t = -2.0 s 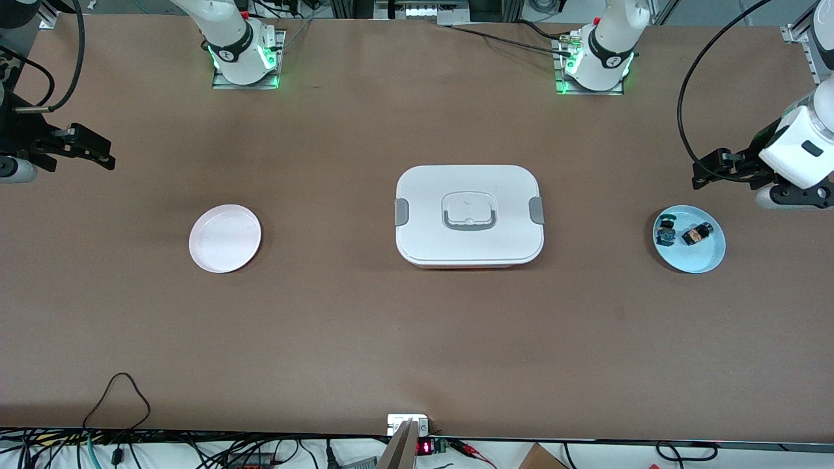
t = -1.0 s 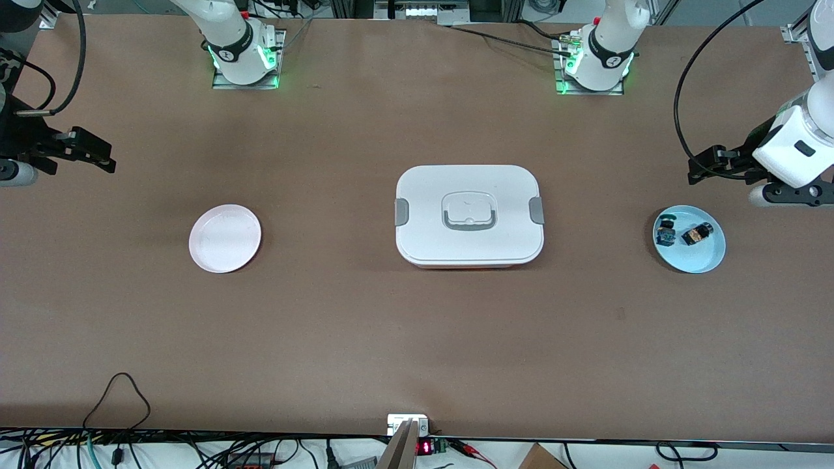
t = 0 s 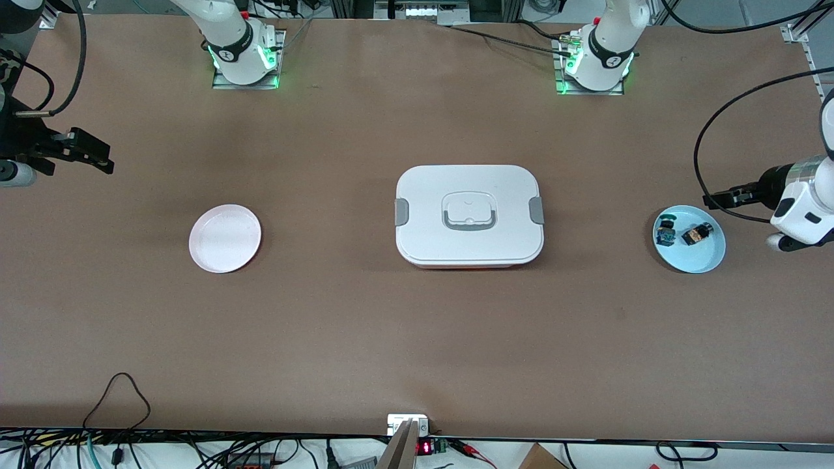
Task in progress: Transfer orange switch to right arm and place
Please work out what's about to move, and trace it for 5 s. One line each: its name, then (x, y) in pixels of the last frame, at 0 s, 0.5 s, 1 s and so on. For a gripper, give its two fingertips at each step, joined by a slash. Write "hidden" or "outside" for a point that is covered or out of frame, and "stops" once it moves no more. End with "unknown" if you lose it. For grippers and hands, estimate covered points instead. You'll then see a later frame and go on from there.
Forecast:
orange and black switch: (697, 234) (697, 234) (697, 234) (697, 234) (697, 234) (697, 234) (705, 237) (717, 241) (709, 244) (660, 244) (616, 220)
robot's left gripper: (706, 199)/(747, 188) (702, 228)/(737, 215) (702, 238)/(733, 226) (691, 241)/(720, 230) (685, 240)/(713, 229) (686, 240)/(708, 231) (691, 242)/(714, 234) (720, 242)/(750, 243) (697, 250)/(728, 259) (652, 242)/(675, 258) (609, 209)/(619, 237)
robot's right gripper: (55, 170)/(109, 169) (54, 170)/(108, 169) (54, 170)/(108, 169) (54, 170)/(108, 170) (54, 170)/(108, 170) (54, 171)/(109, 170) (61, 171)/(115, 170) (61, 171)/(116, 170) (61, 172)/(116, 170) (84, 172)/(138, 166) (178, 171)/(220, 155)

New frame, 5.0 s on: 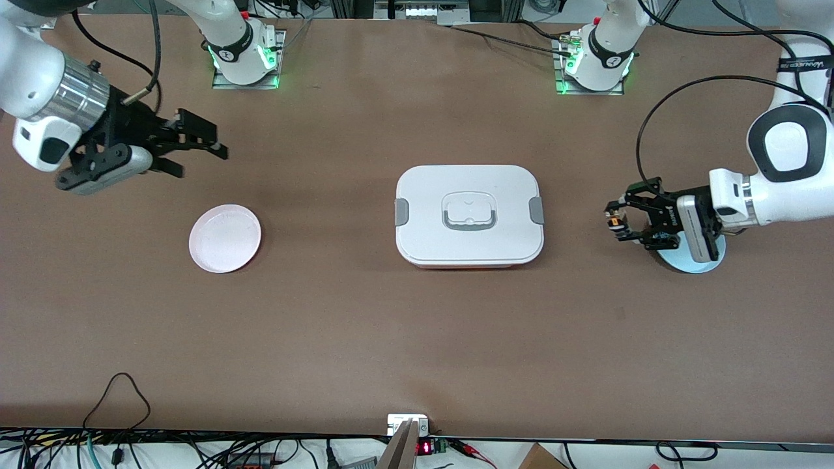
orange and black switch: (615, 219) (557, 205) (506, 190) (464, 179) (432, 169) (423, 168) (422, 168) (422, 168) (422, 168) (425, 168) (419, 174)
robot's left gripper: (608, 209)/(618, 236) (545, 178)/(546, 213) (500, 166)/(496, 203) (460, 162)/(456, 199) (428, 150)/(425, 188) (421, 148)/(418, 186) (421, 148)/(418, 187) (421, 148)/(418, 187) (421, 148)/(418, 187) (423, 149)/(419, 189) (431, 147)/(428, 199)
robot's right gripper: (181, 172)/(223, 155) (272, 174)/(290, 158) (330, 167)/(334, 161) (372, 169)/(375, 166) (404, 168)/(405, 166) (414, 166)/(413, 164) (419, 162)/(419, 159) (422, 165)/(421, 162) (430, 163)/(430, 161) stops

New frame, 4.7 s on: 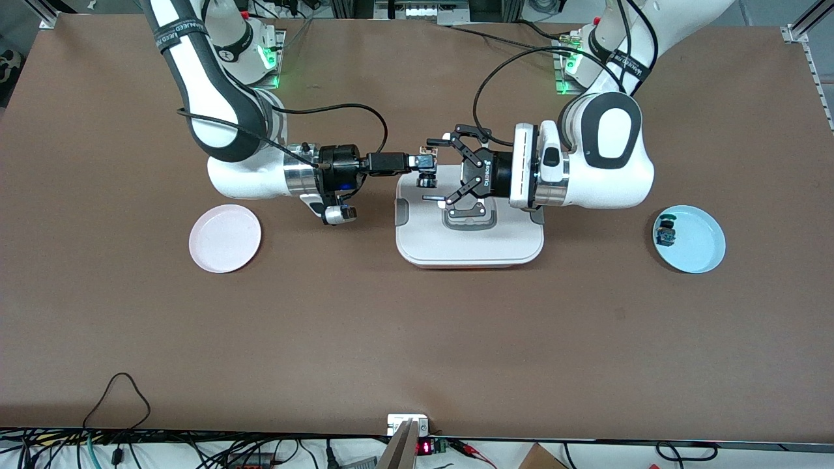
orange and black switch: (427, 168) (413, 179) (391, 193) (335, 214) (284, 219) (237, 225) (222, 234) (224, 234) stops
robot's left gripper: (428, 145)/(424, 196) (432, 148)/(428, 199) (451, 145)/(448, 198) (493, 136)/(491, 189) (525, 130)/(538, 175) (581, 146)/(613, 178) (623, 153)/(669, 170) (672, 173)/(726, 179) (688, 168)/(742, 171) (686, 165)/(740, 168) (685, 158)/(740, 162)
robot's right gripper: (435, 162)/(435, 160) (432, 166)/(432, 163) (402, 189)/(402, 186) (339, 214)/(343, 210) (284, 218)/(294, 210) (225, 227)/(236, 215) (209, 246)/(217, 231) (209, 245)/(215, 230) (219, 239)/(224, 226) (222, 242)/(226, 228) (206, 255)/(218, 222)

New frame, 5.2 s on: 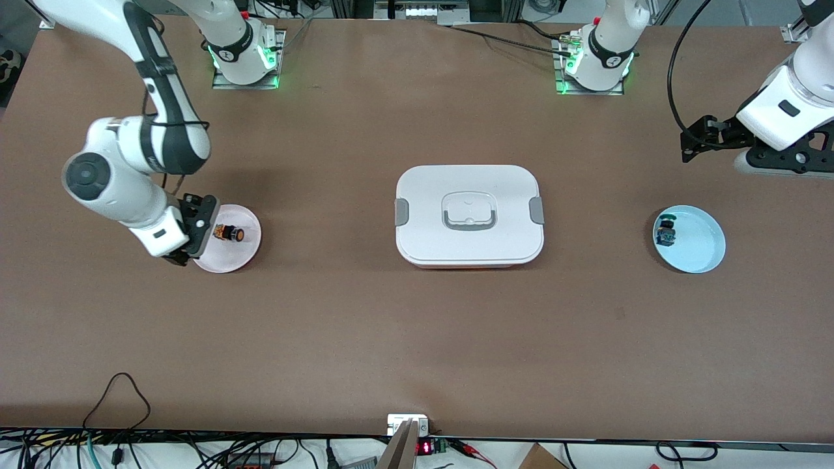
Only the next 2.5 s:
robot's right gripper: (194, 257)/(207, 222) (163, 249)/(190, 213) (148, 212)/(189, 198) (100, 186)/(146, 185) (41, 162)/(92, 164) (49, 150)/(100, 153)

